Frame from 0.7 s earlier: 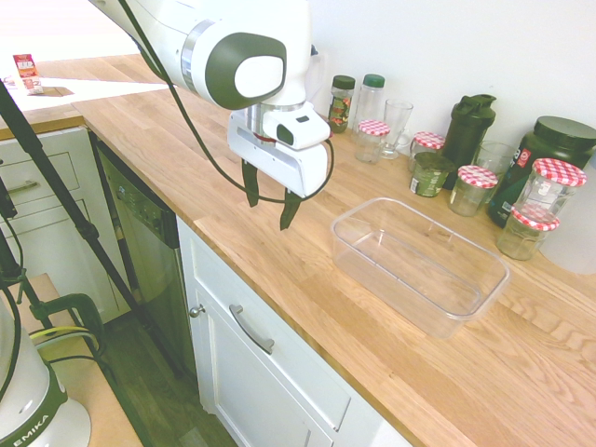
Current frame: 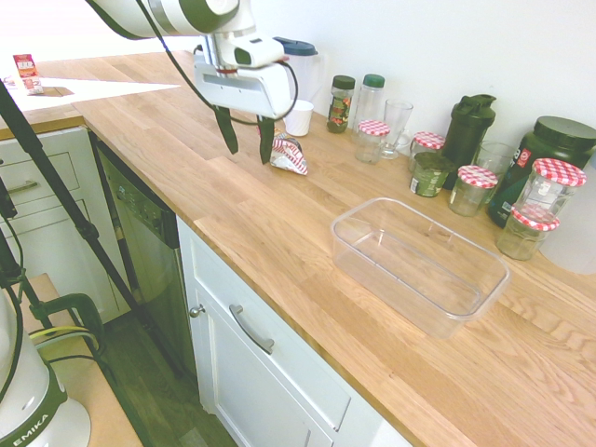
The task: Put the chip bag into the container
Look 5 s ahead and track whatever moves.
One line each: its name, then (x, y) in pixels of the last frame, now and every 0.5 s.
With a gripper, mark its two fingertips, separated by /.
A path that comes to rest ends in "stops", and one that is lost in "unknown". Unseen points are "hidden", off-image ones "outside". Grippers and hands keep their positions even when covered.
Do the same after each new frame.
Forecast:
red and white striped chip bag: (283, 151) (283, 151) (283, 151) (283, 151) (283, 151) (283, 152) (281, 152) (293, 126) (362, 98) (420, 154) (419, 203)
gripper: (267, 161)/(238, 151) (276, 129)/(246, 132) (274, 119)/(246, 127) (280, 127)/(254, 136) (285, 131)/(265, 139) (281, 138)/(269, 143) (273, 140)/(271, 141) (283, 108)/(283, 108) (368, 57)/(368, 57) (436, 118)/(436, 118) (428, 170)/(428, 170)

